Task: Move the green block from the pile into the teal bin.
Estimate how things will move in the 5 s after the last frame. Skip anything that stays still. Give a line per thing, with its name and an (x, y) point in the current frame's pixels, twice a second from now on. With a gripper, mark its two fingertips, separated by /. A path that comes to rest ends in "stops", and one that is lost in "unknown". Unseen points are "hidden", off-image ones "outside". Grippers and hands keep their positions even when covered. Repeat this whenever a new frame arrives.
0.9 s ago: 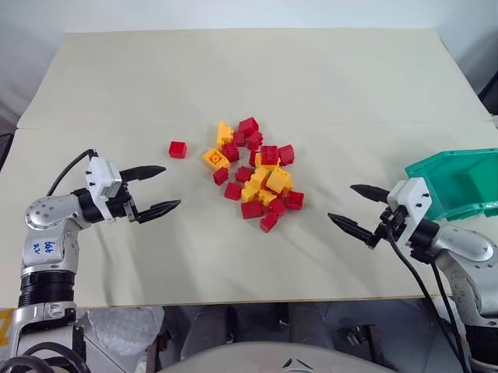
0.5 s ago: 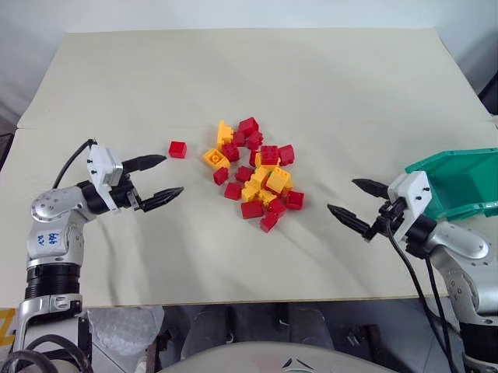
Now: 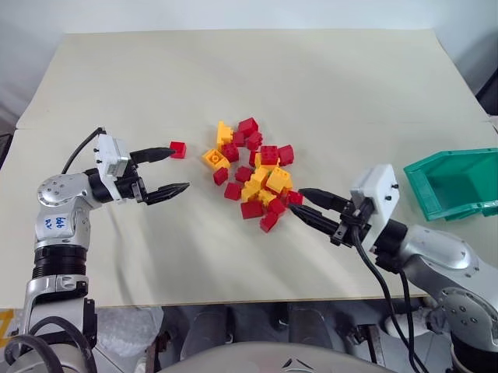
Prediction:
green block: hidden hidden hidden (261, 170) (262, 170) (263, 170) (263, 169) (261, 172) (257, 176) (387, 154) (467, 148)
red square block: (269, 155) (269, 155) (291, 156) (314, 157) hidden hidden hidden hidden hidden (328, 159) (324, 158)
yellow square block: (278, 180) (277, 180) (303, 172) (331, 166) (331, 166) (330, 167) (330, 167) hidden hidden (344, 169) (340, 168)
yellow square block: (266, 162) (266, 162) (268, 143) (272, 130) (273, 130) (273, 130) (274, 131) (272, 130) (269, 128) (282, 129) (283, 128)
yellow square block: (260, 176) (260, 176) (250, 161) (244, 148) (244, 148) (245, 148) (245, 148) (251, 153) (242, 152) (254, 152) (256, 151)
long yellow block: (254, 188) (254, 188) (253, 188) (254, 187) (254, 187) (254, 187) (254, 187) (255, 203) (250, 199) (260, 199) (261, 198)
yellow square block: (266, 197) (266, 197) (264, 197) (265, 196) (265, 196) (266, 196) (266, 196) (279, 215) (273, 211) (283, 212) (284, 212)
red rectangular block: (251, 209) (251, 209) (250, 209) (250, 210) (250, 210) (251, 209) (251, 209) (252, 221) (250, 221) (259, 221) (260, 220)
red square block: (268, 222) (268, 222) (267, 222) (267, 222) (267, 222) (267, 222) (268, 222) (279, 234) (275, 233) (284, 235) (286, 234)
red square block: (276, 207) hidden hidden (275, 207) (275, 207) (275, 207) (275, 207) (297, 238) (296, 237) (306, 240) (307, 240)
red square block: (294, 200) hidden hidden (293, 200) (293, 200) (293, 200) (293, 200) (296, 202) (293, 201) (304, 203) (306, 203)
red square block: (273, 191) (273, 191) (272, 190) (273, 190) (273, 190) (274, 190) (274, 190) (287, 209) (283, 204) (293, 207) (293, 206)
yellow square block: (284, 184) hidden hidden (282, 183) (282, 183) (283, 183) (282, 183) (281, 180) hidden (296, 185) (294, 184)
red square block: (286, 155) (286, 155) (285, 150) (286, 148) (287, 148) (287, 148) (287, 148) hidden (284, 145) (296, 148) (296, 148)
red square block: hidden hidden hidden (293, 170) (294, 170) (294, 171) (295, 171) hidden hidden (307, 172) (303, 171)
long red block: (262, 159) (262, 159) (261, 159) (261, 159) (262, 159) (262, 159) (262, 159) (270, 162) hidden (277, 156) (273, 156)
left gripper: (177, 151)/(190, 184) (186, 165)/(194, 200) (186, 166)/(196, 201) (188, 166)/(198, 200) (189, 167)/(201, 201) (191, 168)/(204, 202) (193, 170)/(206, 204) (195, 171)/(208, 204) (199, 170)/(212, 204) (257, 150)/(267, 190) (282, 141)/(291, 182)
right gripper: (297, 190)/(288, 205) (245, 197)/(244, 200) (281, 169)/(282, 172) (328, 151)/(327, 154) (308, 151)/(302, 158) (289, 151)/(277, 162) (270, 152)/(256, 169) (264, 161)/(256, 188) (255, 166)/(254, 186) (392, 151)/(377, 166) (463, 153)/(443, 168)

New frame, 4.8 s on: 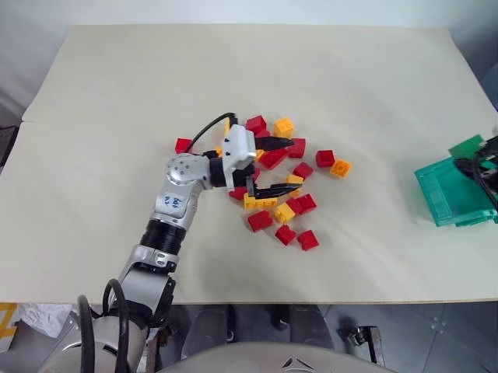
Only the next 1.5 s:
left gripper: (295, 142)/(303, 185) (263, 139)/(273, 178) (231, 136)/(242, 172) (187, 148)/(200, 180)
right gripper: (473, 152)/(454, 162) (447, 156)/(428, 176) (422, 160)/(402, 190) (399, 176)/(386, 213)

